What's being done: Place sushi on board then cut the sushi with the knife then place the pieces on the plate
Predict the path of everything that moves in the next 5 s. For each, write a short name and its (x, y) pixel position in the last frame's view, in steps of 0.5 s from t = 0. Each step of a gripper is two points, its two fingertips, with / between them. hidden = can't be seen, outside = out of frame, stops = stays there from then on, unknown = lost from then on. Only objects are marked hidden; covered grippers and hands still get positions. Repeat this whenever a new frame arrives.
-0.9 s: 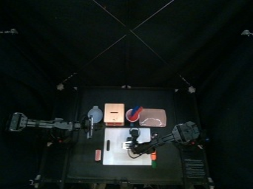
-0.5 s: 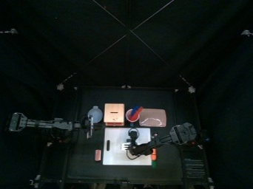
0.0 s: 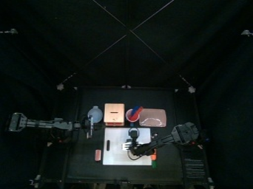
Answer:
right gripper: (126, 146)/(133, 146) (131, 144)/(138, 142) (139, 129)/(144, 129) (143, 117)/(147, 118) (141, 107)/(144, 110) (138, 107)/(142, 109) (136, 108)/(140, 109) (136, 109)/(140, 111) stops

